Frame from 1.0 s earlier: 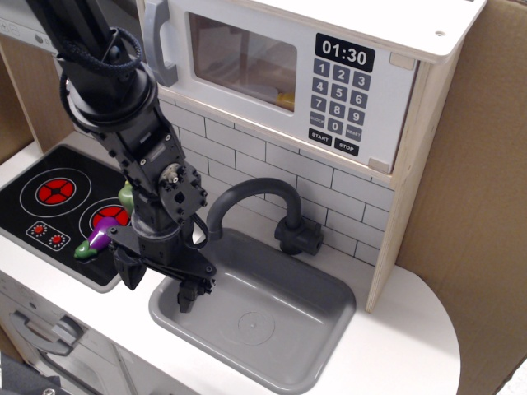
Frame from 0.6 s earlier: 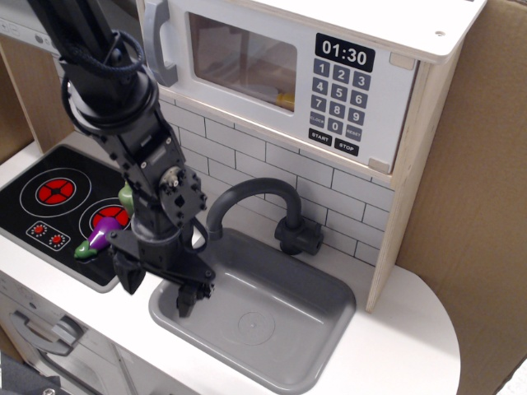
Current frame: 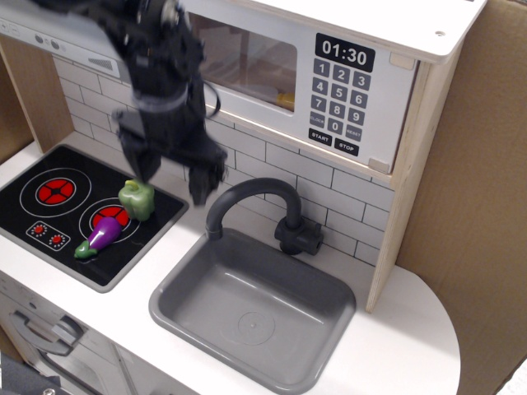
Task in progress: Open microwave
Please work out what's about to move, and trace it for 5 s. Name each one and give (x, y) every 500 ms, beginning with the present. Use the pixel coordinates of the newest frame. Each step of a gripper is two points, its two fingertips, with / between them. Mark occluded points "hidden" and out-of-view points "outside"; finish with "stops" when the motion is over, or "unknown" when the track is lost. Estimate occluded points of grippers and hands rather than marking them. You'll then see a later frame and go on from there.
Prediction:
white microwave door: (271, 76) (271, 76) (271, 76) (271, 76) (271, 76) (270, 77) (265, 84) (253, 99) (249, 104) (248, 105) (245, 113)
black robot gripper: (144, 182)/(199, 205) (124, 121)/(177, 144) (92, 73)/(142, 95) (107, 58)/(152, 75) (116, 49)/(159, 64) (133, 65)/(155, 73) (128, 81)/(147, 87) (96, 85)/(124, 93) (101, 35)/(152, 40) outside (126, 81)/(180, 89)

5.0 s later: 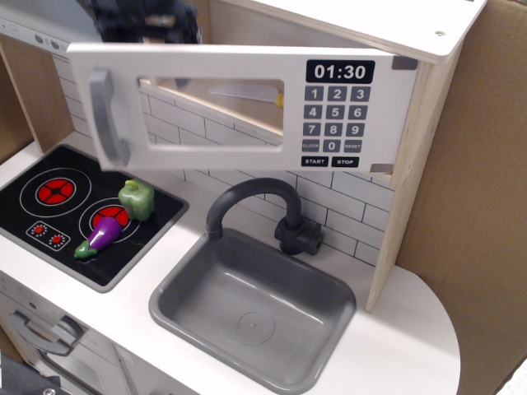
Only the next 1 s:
white microwave door: (245, 113) (257, 173) (305, 233)
black robot gripper: (126, 81)/(180, 89) (171, 145)/(226, 163) (226, 193)/(280, 212)

